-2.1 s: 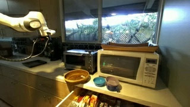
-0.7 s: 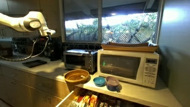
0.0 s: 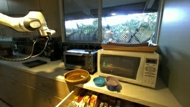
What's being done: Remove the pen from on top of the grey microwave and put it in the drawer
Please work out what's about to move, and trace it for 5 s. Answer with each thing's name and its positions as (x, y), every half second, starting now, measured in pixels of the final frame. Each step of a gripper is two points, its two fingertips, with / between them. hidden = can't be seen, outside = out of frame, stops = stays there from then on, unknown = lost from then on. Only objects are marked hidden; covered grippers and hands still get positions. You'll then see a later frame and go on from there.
gripper: (54, 53)/(50, 51) (68, 47)/(65, 44) (75, 39)/(74, 36) (77, 39)/(76, 35) (82, 40)/(82, 36) (83, 40)/(85, 37) (85, 44)/(85, 41) (83, 46)/(83, 45) (85, 50)/(85, 49) (87, 50)/(87, 49) (88, 49)/(88, 47)

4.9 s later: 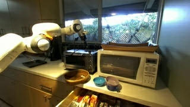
black pen: (89, 51) (89, 51) (89, 51) (89, 50) (89, 43) (85, 39) (78, 41) (73, 44) (72, 44) (70, 44) (69, 50)
gripper: (88, 49)/(88, 47) (87, 51)/(87, 49) (88, 51)/(87, 51) (88, 51)/(88, 51) (87, 44)/(87, 44) (84, 39)/(84, 38) (76, 41)/(77, 41) (71, 43)/(72, 43) (70, 42)/(71, 42) (68, 42)/(69, 42) (63, 46)/(65, 46)

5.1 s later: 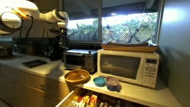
black pen: (69, 52) (70, 54) (72, 56) (73, 59) (71, 72) (71, 81) (78, 87) hidden hidden hidden hidden
gripper: (62, 47)/(64, 47) (61, 50)/(63, 50) (62, 50)/(64, 51) (69, 58)/(70, 58) (65, 72)/(67, 71) (63, 76)/(64, 75) (74, 90)/(76, 88) outside outside outside outside

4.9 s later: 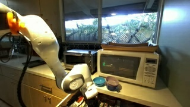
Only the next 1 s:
gripper: outside outside outside/(92, 100)

